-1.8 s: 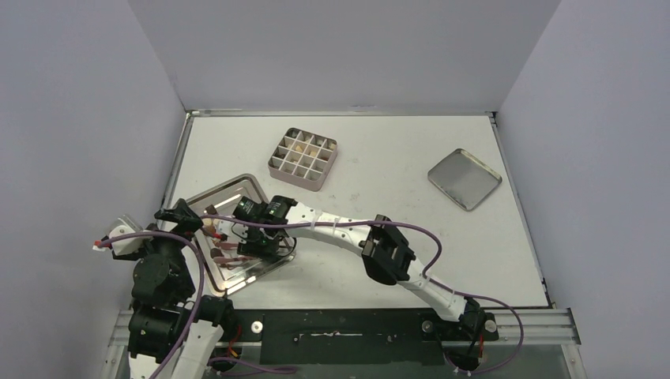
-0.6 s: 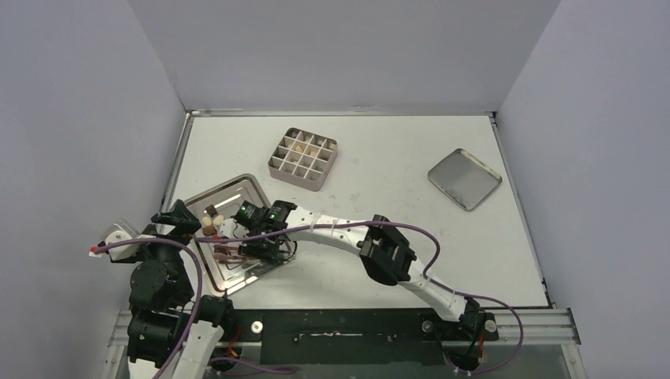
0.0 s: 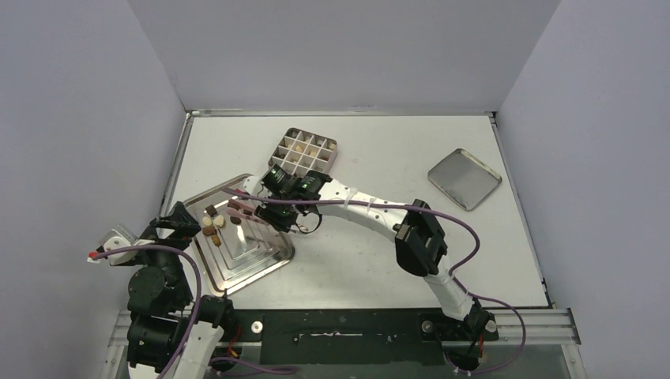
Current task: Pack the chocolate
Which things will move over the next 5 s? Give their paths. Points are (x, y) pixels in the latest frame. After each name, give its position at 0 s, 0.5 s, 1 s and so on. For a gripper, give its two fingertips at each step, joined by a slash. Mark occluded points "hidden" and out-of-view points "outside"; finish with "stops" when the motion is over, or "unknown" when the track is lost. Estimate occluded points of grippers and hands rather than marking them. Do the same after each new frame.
pink tongs: (252, 211) (280, 182) (300, 163) (304, 164) (308, 166) (311, 167) (310, 166) (296, 173) (276, 180) (261, 195) (262, 208)
left gripper: (200, 228)/(180, 203) (199, 229)/(179, 203) (199, 230)/(178, 204) (199, 230)/(178, 204) (199, 230)/(178, 204) (199, 230)/(178, 204) (199, 230)/(178, 204) (207, 223)/(190, 199) (233, 212)/(225, 191) (253, 207)/(252, 189) (248, 207)/(245, 189)
right gripper: (259, 217)/(263, 209) (280, 189)/(287, 182) (302, 170)/(308, 164) (306, 172)/(313, 166) (310, 174)/(317, 168) (313, 176)/(319, 169) (312, 174)/(318, 168) (298, 182)/(304, 175) (281, 191)/(287, 184) (268, 206)/(274, 198) (268, 217)/(273, 209)

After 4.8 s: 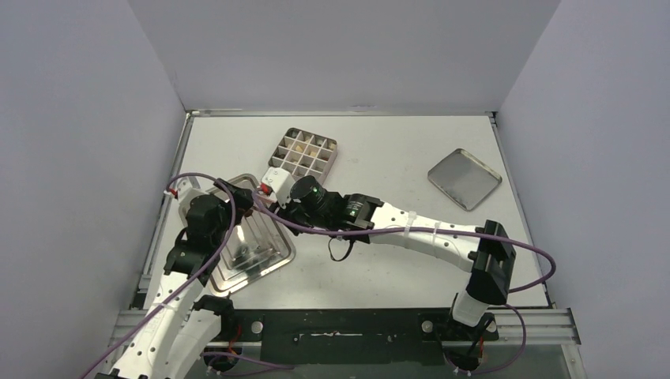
pink tongs: (262, 206) (261, 212) (259, 217) (248, 221) (242, 225) (238, 229) (240, 228) (253, 215) (261, 217) (264, 223) (266, 226)
dark oval chocolate: hidden hidden (236, 220) (236, 220) (236, 220) hidden hidden (254, 227) stops
left gripper: (254, 208)/(252, 192) (234, 203)/(227, 182) (214, 200)/(203, 176) (206, 210)/(194, 184) (205, 215)/(191, 188) (205, 215)/(191, 189) (207, 216)/(192, 191) (211, 218)/(196, 194) stops
right gripper: (269, 216)/(274, 207) (266, 220)/(272, 212) (262, 224)/(267, 217) (252, 228)/(257, 221) (248, 232)/(253, 225) (245, 237)/(250, 230) (247, 236)/(252, 229) (258, 223)/(264, 216) (264, 224)/(270, 216) (266, 229)/(272, 222) (268, 232)/(273, 225)

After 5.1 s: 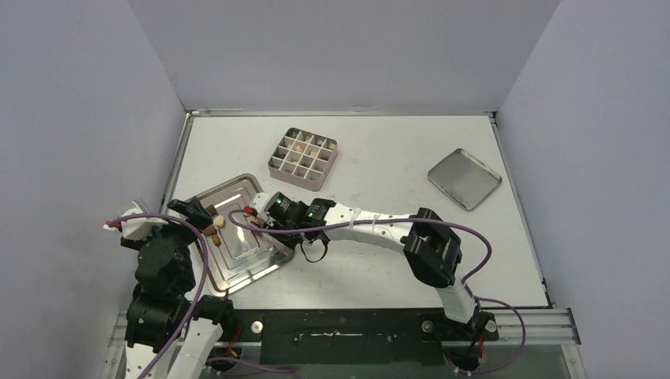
pink tongs: (267, 226) (267, 225) (268, 222) (266, 223) (264, 229) (262, 231) (262, 231) (262, 230) (282, 200) (313, 169) (326, 163)
right gripper: (268, 232)/(273, 225) (270, 231)/(275, 224) (271, 229)/(277, 221) (270, 229)/(276, 222) (267, 234)/(273, 227) (263, 237)/(269, 230) (263, 238)/(268, 230) (263, 236)/(268, 229) (284, 207)/(290, 201) (315, 178)/(322, 171) (328, 171)/(335, 164)

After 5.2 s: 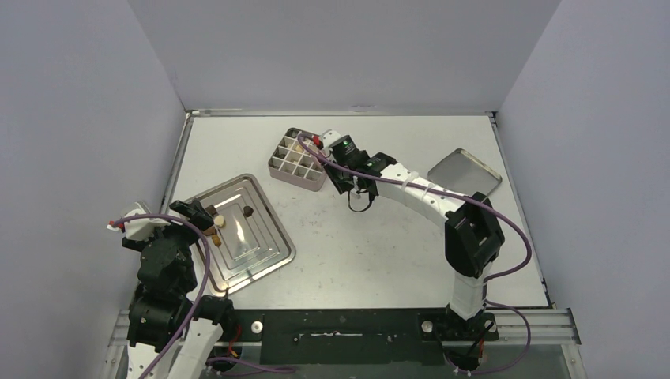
pink tongs: (327, 163) (327, 163) (308, 172) (263, 203) (239, 220) (237, 223) (237, 219) (238, 219) (246, 213) (256, 205) (295, 175)
round white chocolate: (219, 221) (219, 221) (219, 221) (219, 221) (219, 221) (219, 221) (219, 221) (219, 221) (224, 214) (230, 204) hidden
right gripper: (329, 171)/(335, 164) (329, 171)/(335, 164) (311, 180)/(317, 173) (267, 211)/(272, 203) (245, 226)/(249, 218) (244, 227)/(248, 220) (246, 222)/(250, 215) (247, 222)/(251, 214) (254, 218)/(259, 210) (264, 212)/(269, 204) (298, 183)/(305, 176)

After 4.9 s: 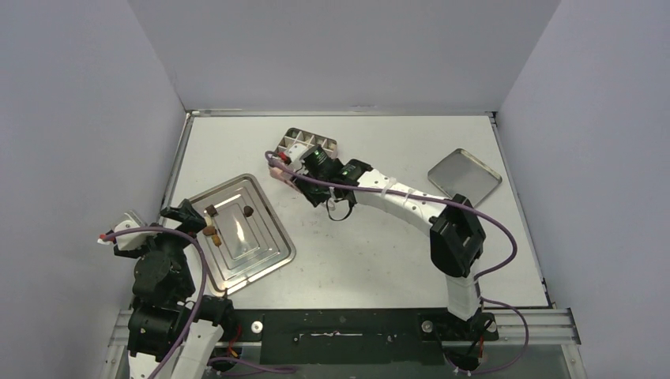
pink tongs: (293, 176) (313, 172) (317, 175) (317, 174) (316, 173) (294, 178) (272, 188) (250, 217) (230, 242) stops
right gripper: (296, 183)/(303, 177) (316, 177)/(322, 171) (319, 181)/(325, 175) (319, 180)/(326, 173) (319, 178)/(325, 172) (296, 185)/(303, 179) (274, 195)/(280, 188) (253, 223)/(258, 216) (234, 247)/(239, 240) stops

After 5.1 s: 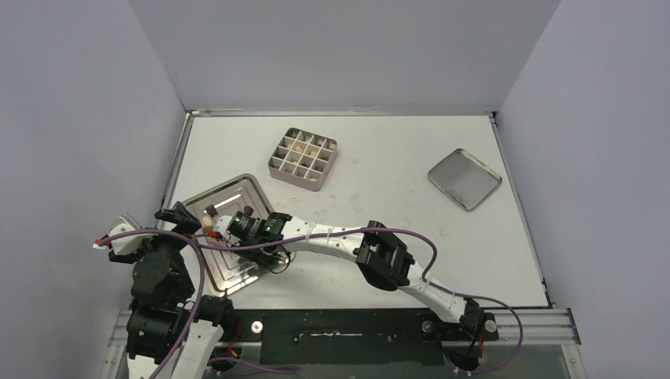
pink tongs: (229, 246) (232, 246) (232, 245) (227, 244) (226, 245) (225, 246) (229, 250) (237, 254) (253, 237) (262, 208) (256, 200)
left gripper: (201, 225)/(179, 202) (200, 226)/(178, 202) (199, 226)/(177, 203) (199, 226)/(176, 203) (198, 227)/(176, 203) (197, 228)/(175, 205) (196, 229)/(174, 205) (196, 229)/(174, 205) (204, 226)/(185, 203) (231, 216)/(227, 194) (249, 214)/(251, 193)
right gripper: (233, 252)/(238, 245) (238, 253)/(242, 246) (239, 252)/(244, 245) (232, 250)/(236, 243) (229, 251)/(233, 243) (228, 252)/(232, 245) (233, 257)/(237, 249) (242, 260)/(246, 253) (257, 245)/(262, 237) (272, 222)/(278, 214) (271, 218)/(278, 210)

